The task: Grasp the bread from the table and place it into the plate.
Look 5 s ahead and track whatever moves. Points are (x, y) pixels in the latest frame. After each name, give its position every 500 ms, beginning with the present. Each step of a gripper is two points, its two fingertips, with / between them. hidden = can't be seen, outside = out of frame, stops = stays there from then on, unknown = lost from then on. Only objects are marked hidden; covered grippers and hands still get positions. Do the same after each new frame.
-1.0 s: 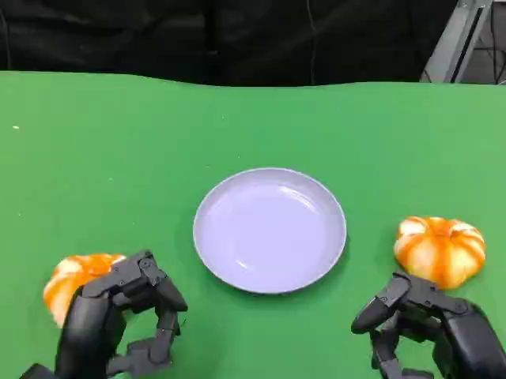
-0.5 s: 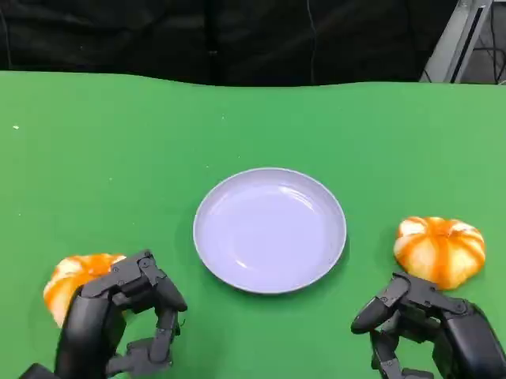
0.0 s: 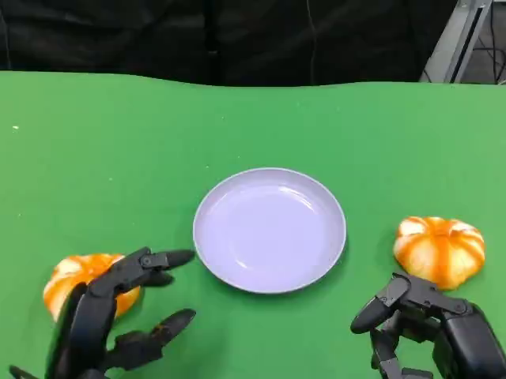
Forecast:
orange-striped bread roll: (92, 289) (92, 289) (93, 287) (94, 285) (95, 282) (98, 273) (117, 261) (137, 249) (179, 215) (241, 190) (277, 250)
left gripper: (195, 313)/(194, 253) (160, 328)/(153, 228) (142, 323)/(139, 236) (125, 319)/(126, 243) (110, 314)/(114, 248) (114, 304)/(118, 245) (139, 285)/(141, 239) (164, 267)/(165, 233) (202, 244)/(207, 208) (262, 212)/(275, 181) (257, 267)/(302, 186)
right gripper: (373, 334)/(353, 329) (364, 334)/(342, 329) (363, 334)/(341, 329) (361, 334)/(340, 329) (361, 334)/(339, 329) (362, 334)/(340, 329) (363, 334)/(341, 329) (364, 333)/(342, 329) (361, 330)/(340, 325) (361, 333)/(339, 328) (357, 338)/(337, 333)

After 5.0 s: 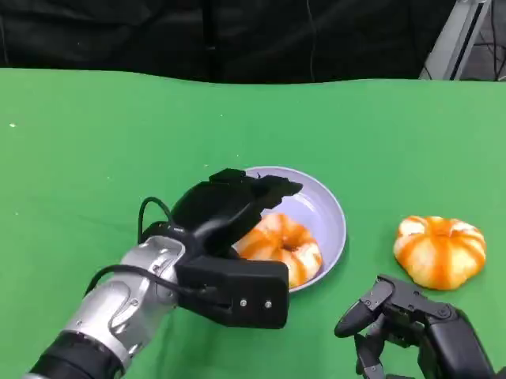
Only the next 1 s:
left gripper: (257, 267)/(302, 186) (238, 281)/(262, 193) (218, 295)/(221, 199)

